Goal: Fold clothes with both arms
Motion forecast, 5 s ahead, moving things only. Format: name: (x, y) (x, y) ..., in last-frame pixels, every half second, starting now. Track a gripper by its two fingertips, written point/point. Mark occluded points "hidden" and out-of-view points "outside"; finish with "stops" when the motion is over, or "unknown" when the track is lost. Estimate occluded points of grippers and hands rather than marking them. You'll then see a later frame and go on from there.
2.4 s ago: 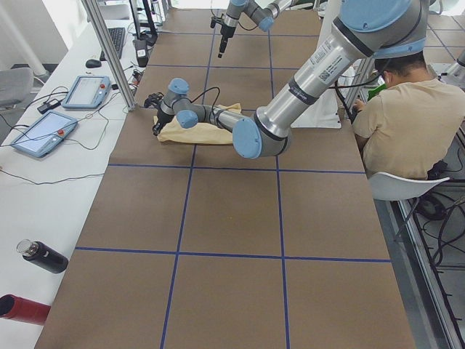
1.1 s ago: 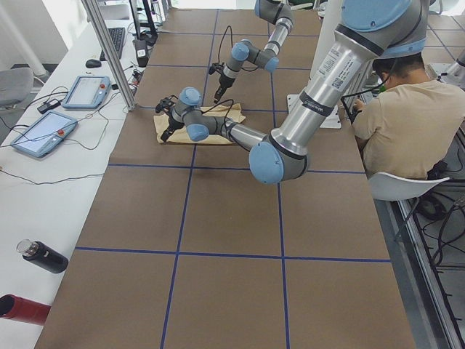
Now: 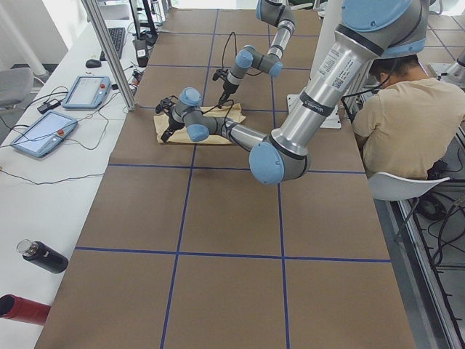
pale yellow shirt: (200, 125) (200, 124) (203, 121) (210, 115) (214, 112) stops
robot's right gripper: (219, 108)/(221, 106) (220, 107)/(220, 107) (224, 98)/(224, 98) (234, 93)/(234, 93) (235, 94)/(236, 93) (233, 96)/(235, 87) (239, 99)/(239, 89) (238, 97)/(237, 87) (234, 85)/(233, 75) (227, 82)/(227, 72) (211, 93)/(212, 81)

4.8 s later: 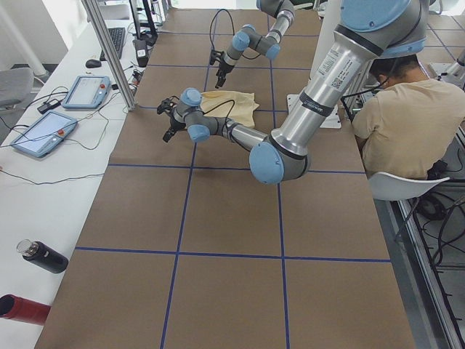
robot's left gripper: (166, 141)/(176, 130) (166, 141)/(177, 130) (167, 141)/(177, 130) (168, 141)/(178, 130) (169, 137)/(179, 125) (202, 130)/(208, 115) (240, 129)/(242, 114) (247, 129)/(248, 121) (248, 130)/(248, 122) (252, 128)/(251, 123) (252, 123)/(252, 122)
robot's right gripper: (217, 88)/(218, 77) (209, 95)/(211, 83) (208, 97)/(210, 85) (206, 90)/(208, 78) (206, 81)/(208, 70) (219, 71)/(222, 63) (228, 71)/(231, 66) (229, 72)/(231, 66) stops

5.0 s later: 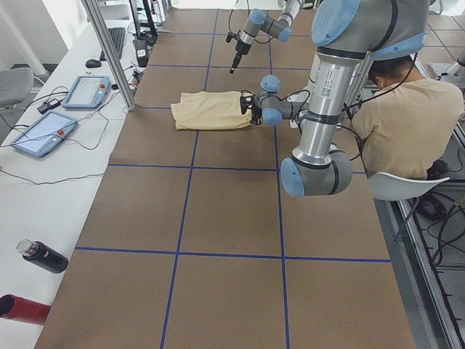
robot's left gripper: (252, 123)/(252, 122) (251, 122)/(251, 121) (251, 122)/(251, 121) (251, 122)/(251, 121) (251, 122)/(251, 121) (251, 122)/(251, 121) (251, 122)/(251, 121) (251, 122)/(251, 121) (251, 121)/(251, 121) (252, 116)/(252, 115) (262, 94)/(262, 94)
robot's right gripper: (231, 74)/(233, 69) (235, 81)/(240, 76) (246, 91)/(252, 87) (247, 99)/(253, 95) (246, 102)/(252, 98) (246, 103)/(251, 100) (245, 104)/(250, 101) (246, 103)/(246, 103) (244, 102)/(245, 102) (244, 97)/(244, 97) (261, 79)/(262, 79)

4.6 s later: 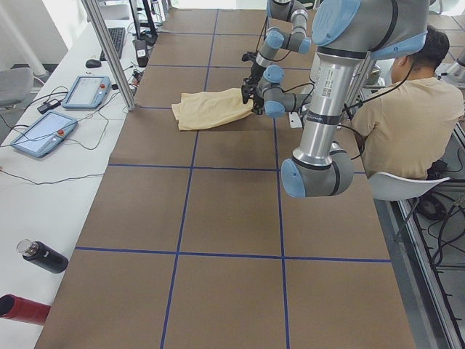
pale yellow shirt: (214, 109) (224, 108) (234, 106) (233, 107) (229, 108) (227, 108) (225, 108) (224, 107) stops
robot's left gripper: (253, 112)/(253, 111) (266, 90)/(266, 89) (262, 92)/(262, 92) (236, 99)/(236, 98) (217, 107)/(217, 106) (213, 115)/(213, 114) (210, 116)/(210, 114) (206, 120)/(211, 109) stops
robot's right gripper: (246, 94)/(246, 94) (265, 76)/(265, 76) (255, 76)/(256, 75) (234, 81)/(234, 81) (220, 87)/(220, 87) (212, 90)/(212, 90) (205, 92)/(208, 90) (209, 96)/(215, 89) (218, 104)/(224, 95) (205, 98)/(210, 89) (191, 94)/(195, 85)

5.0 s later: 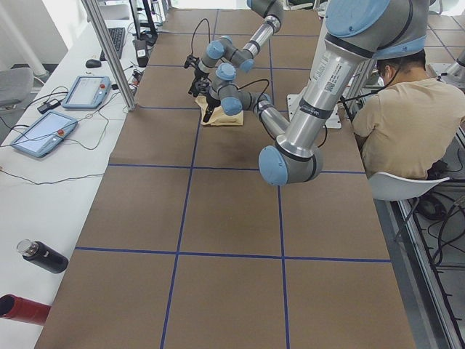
robot's left gripper: (205, 122)/(210, 109) (209, 121)/(215, 108) (211, 134)/(219, 121) (194, 165)/(209, 153) (193, 211)/(208, 195) (209, 240)/(221, 218) (223, 246)/(231, 220) (226, 260)/(232, 234) (229, 263)/(234, 236) (227, 260)/(233, 234) (227, 260)/(233, 234)
robot's right gripper: (190, 94)/(195, 85) (191, 86)/(195, 78) (207, 53)/(208, 44) (226, 16)/(224, 8) (243, 2)/outside (249, 3)/outside stops

